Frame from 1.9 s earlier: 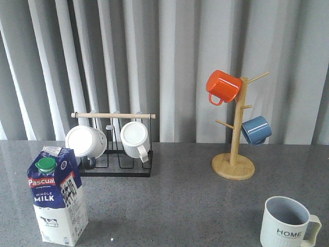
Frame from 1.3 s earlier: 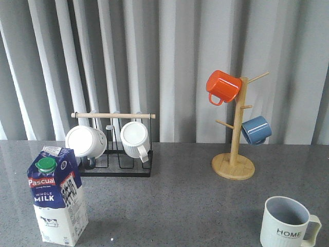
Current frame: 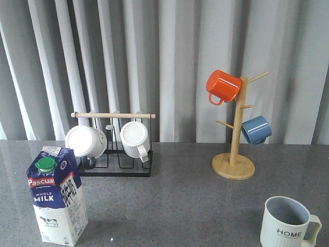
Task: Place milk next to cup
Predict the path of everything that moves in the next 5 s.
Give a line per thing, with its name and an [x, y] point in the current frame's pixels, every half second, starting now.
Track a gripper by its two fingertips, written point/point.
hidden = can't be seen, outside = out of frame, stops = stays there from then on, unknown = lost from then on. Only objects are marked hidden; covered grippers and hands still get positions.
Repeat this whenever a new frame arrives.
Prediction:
robot's right gripper: outside outside outside outside outside outside outside outside [328, 239]/outside [328, 237]/outside [325, 219]/outside

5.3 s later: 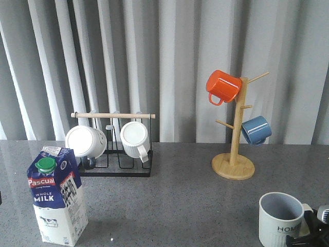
white HOME mug: [284, 221] [244, 212] [205, 203] [195, 213] [189, 216] [185, 217] stops
robot's right gripper: [322, 218]/[323, 218] [300, 200]/[301, 200] [238, 194]/[239, 194] [224, 206]/[225, 206] [215, 210]/[218, 210] [208, 220]/[219, 218] [208, 222]/[220, 219] [208, 211]/[220, 207] [213, 200]/[225, 194] [269, 160]/[283, 153] outside

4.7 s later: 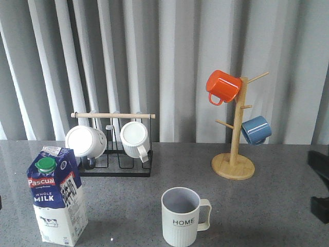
blue and white milk carton: [58, 196] [58, 196] [58, 196] [58, 196] [58, 196] [58, 196] [58, 196] [58, 196] [57, 195] [55, 188] [52, 175]
robot's left gripper: outside outside outside/[20, 185] [15, 174]/[51, 175] [33, 173]/[67, 178] [24, 161]/[58, 163] [34, 165]/[66, 166] [42, 172]/[64, 173] [45, 172]/[62, 173] [40, 164]/[57, 164] [29, 153]/[48, 150]

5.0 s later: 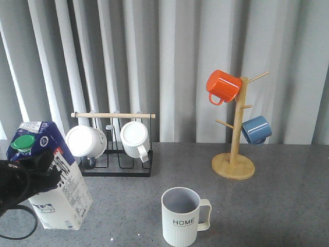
blue and white milk carton: [51, 176] [74, 161] [98, 173] [119, 183] [128, 194] [134, 200] [136, 201] stops
robot's left gripper: [29, 153]/[48, 150] [53, 136]/[74, 134] [83, 153]/[104, 151] [104, 161]/[125, 158] [120, 176]/[140, 174] [126, 181]/[146, 179] [128, 183]/[147, 181] [128, 182]/[148, 181] [127, 181]/[150, 181] stops

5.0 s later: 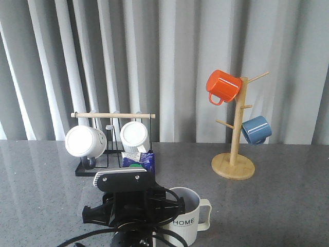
robot's left gripper: [126, 183]/[151, 181] [124, 181]/[156, 181] [118, 178]/[151, 177] [123, 169]/[156, 168] [111, 141]/[147, 139] [14, 69]/[47, 64] outside outside outside [57, 117]/[57, 117] [21, 228]/[21, 228]

